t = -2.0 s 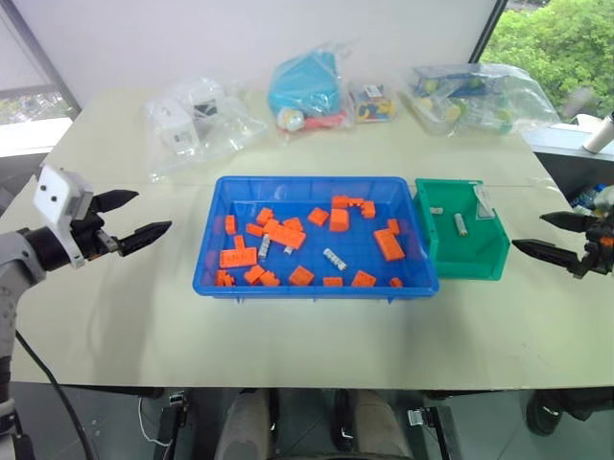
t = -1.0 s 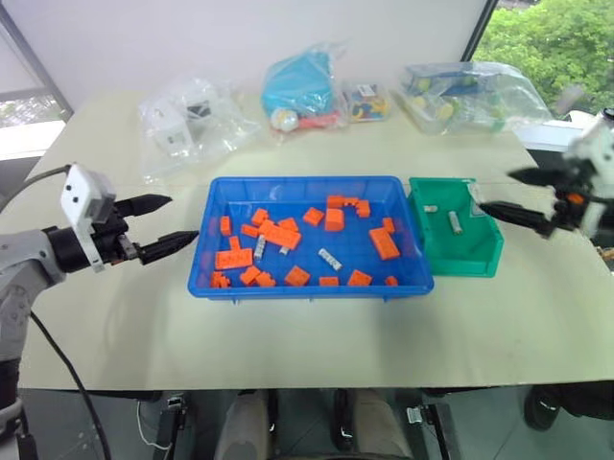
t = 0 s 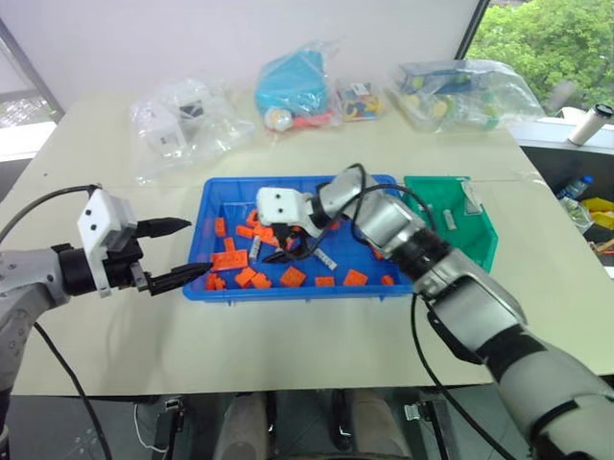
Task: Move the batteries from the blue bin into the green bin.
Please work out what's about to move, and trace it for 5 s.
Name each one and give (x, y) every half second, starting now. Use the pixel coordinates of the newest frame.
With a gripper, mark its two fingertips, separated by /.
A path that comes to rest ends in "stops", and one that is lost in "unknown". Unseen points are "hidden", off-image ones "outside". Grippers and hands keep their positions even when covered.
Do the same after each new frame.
white AA battery: (254, 249) (254, 250) (251, 251) (252, 247) (258, 233) (370, 162) (447, 218) hidden hidden (447, 239) (447, 239)
long orange brick: (277, 238) hidden hidden hidden (297, 241) (302, 240) (301, 240) (305, 239) (301, 238) (290, 237) (260, 241)
left gripper: (192, 223)/(214, 264) (186, 222)/(211, 264) (187, 216)/(213, 258) (189, 212)/(215, 254) (195, 216)/(222, 256) (215, 220)/(239, 257) (229, 209)/(252, 245) (230, 206)/(253, 243) (229, 210)/(253, 247) (230, 208)/(255, 247) (234, 209)/(258, 247)
right gripper: (261, 231)/(261, 261) (256, 239)/(263, 266) (253, 241)/(264, 260) (256, 245)/(263, 250) (258, 231)/(262, 236) (369, 154)/(362, 165) (444, 194)/(425, 211) (339, 205)/(320, 228) (311, 231)/(296, 252) (294, 234)/(282, 249) (248, 235)/(236, 251)

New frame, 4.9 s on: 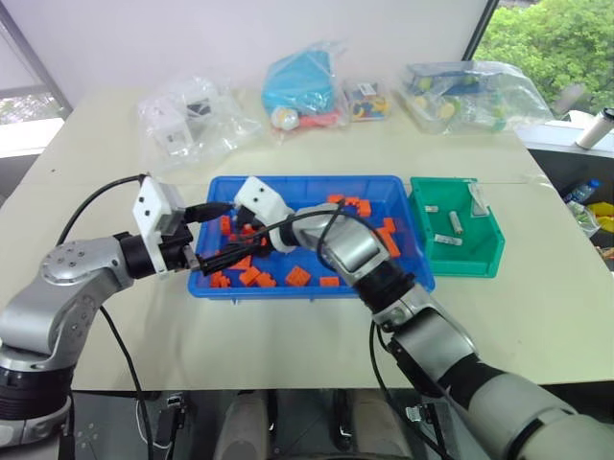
white AA battery: hidden (284, 242) (283, 244) (286, 244) (303, 242) (316, 238) (321, 243) (318, 241) (413, 188) (449, 218) (450, 228)
white AA battery: hidden (326, 259) (327, 259) (327, 259) (327, 259) (330, 261) (333, 262) (333, 262) (338, 262) (334, 260) (333, 260)
long orange brick: (261, 241) (256, 243) (257, 243) (264, 241) (296, 230) (306, 227) (311, 226) (290, 241) stops
left gripper: (235, 206)/(259, 245) (229, 218)/(255, 256) (229, 215)/(255, 252) (229, 211)/(255, 248) (228, 206)/(255, 244) (235, 206)/(260, 243) (236, 204)/(261, 241) (235, 201)/(259, 240) (243, 207)/(264, 247) (257, 214)/(273, 259) (263, 219)/(277, 264)
right gripper: (235, 237)/(225, 252) (299, 227)/(279, 247) (290, 232)/(274, 243) (284, 236)/(273, 243) (292, 240)/(287, 243) (310, 238)/(307, 242) (312, 241)/(299, 250) (318, 239)/(314, 246) (414, 188)/(408, 194) (464, 188)/(437, 203) (386, 230)/(359, 244)

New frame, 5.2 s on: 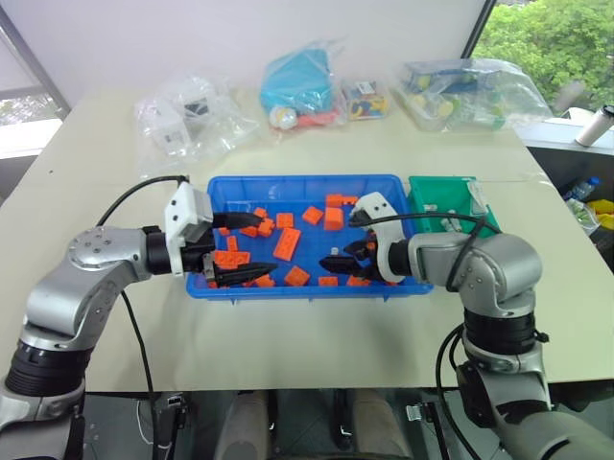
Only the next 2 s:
white AA battery: (333, 261) (333, 259) (367, 256) (428, 252) (462, 250)
left gripper: (264, 220)/(278, 265) (266, 219)/(280, 265) (258, 216)/(272, 262) (243, 213)/(258, 256) (218, 206)/(234, 247)
right gripper: (343, 249)/(319, 262) (334, 253)/(323, 261) (374, 240)/(363, 251) (446, 218)/(428, 235) (508, 222)/(490, 244)

